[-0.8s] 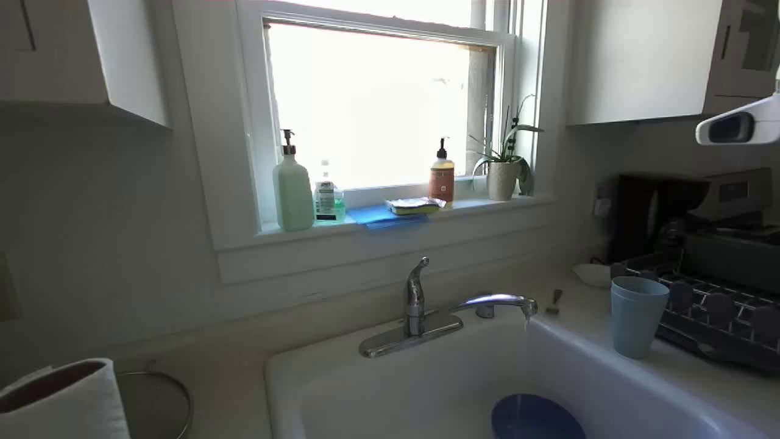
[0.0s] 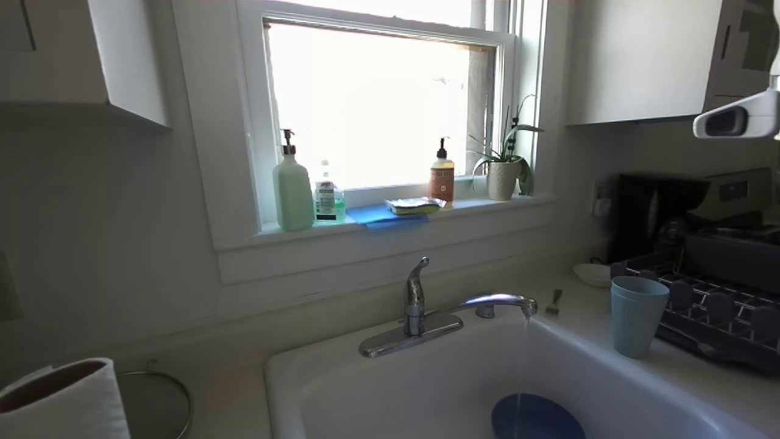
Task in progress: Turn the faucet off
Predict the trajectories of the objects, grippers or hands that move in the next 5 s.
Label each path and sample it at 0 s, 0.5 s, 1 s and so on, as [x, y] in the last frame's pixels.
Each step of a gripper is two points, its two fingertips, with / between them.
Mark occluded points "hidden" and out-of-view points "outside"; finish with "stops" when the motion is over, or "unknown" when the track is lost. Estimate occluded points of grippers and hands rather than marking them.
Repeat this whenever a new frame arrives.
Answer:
gripper: outside [707, 228]/[704, 257] [663, 214]/[652, 237] [638, 220]/[607, 236] [539, 215]/[500, 223] [481, 217]/[443, 226] [441, 234]/[410, 241] [419, 250]/[408, 253] [415, 262]/[415, 262] [420, 269]/[419, 269] [415, 250]/[414, 250]

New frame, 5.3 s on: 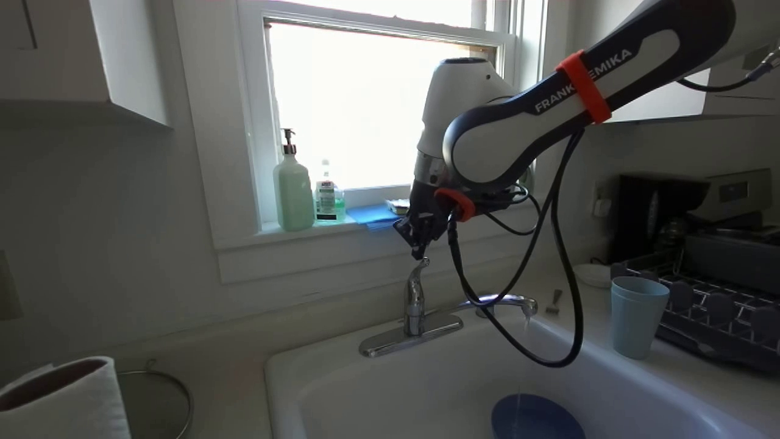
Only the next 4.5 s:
gripper: [418, 257]/[417, 257] [429, 279]/[429, 279] [427, 273]/[426, 273] [412, 243]/[412, 243] [418, 254]/[418, 254] [429, 265]/[429, 265] [425, 266]/[425, 266] [451, 248]/[435, 253] [525, 236]/[494, 247] [578, 238]/[550, 250]

